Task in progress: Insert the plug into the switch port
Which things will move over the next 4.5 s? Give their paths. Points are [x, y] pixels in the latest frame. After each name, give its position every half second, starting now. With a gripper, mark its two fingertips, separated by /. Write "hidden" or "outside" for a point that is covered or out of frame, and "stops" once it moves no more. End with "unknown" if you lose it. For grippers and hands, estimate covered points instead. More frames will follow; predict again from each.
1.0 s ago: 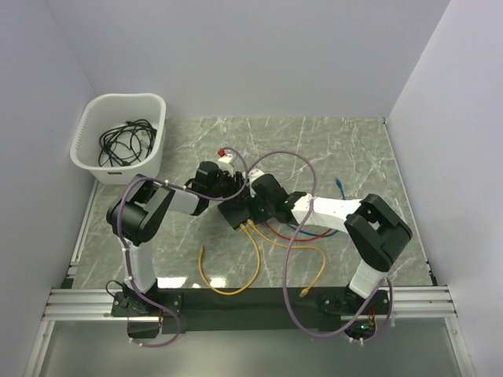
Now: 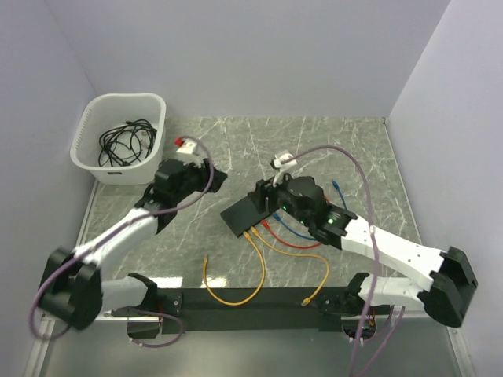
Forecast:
robot's left gripper: [213, 172]/[226, 174] [128, 199]/[152, 183] [130, 200]/[153, 185] [128, 185]/[151, 173] [136, 183]/[161, 175] stops
robot's right gripper: [248, 193]/[265, 185] [253, 219]/[268, 209] [254, 223]/[268, 213] [261, 213]/[278, 204] [301, 176]/[329, 177] [330, 180]/[356, 185] [332, 180]/[357, 183] stops

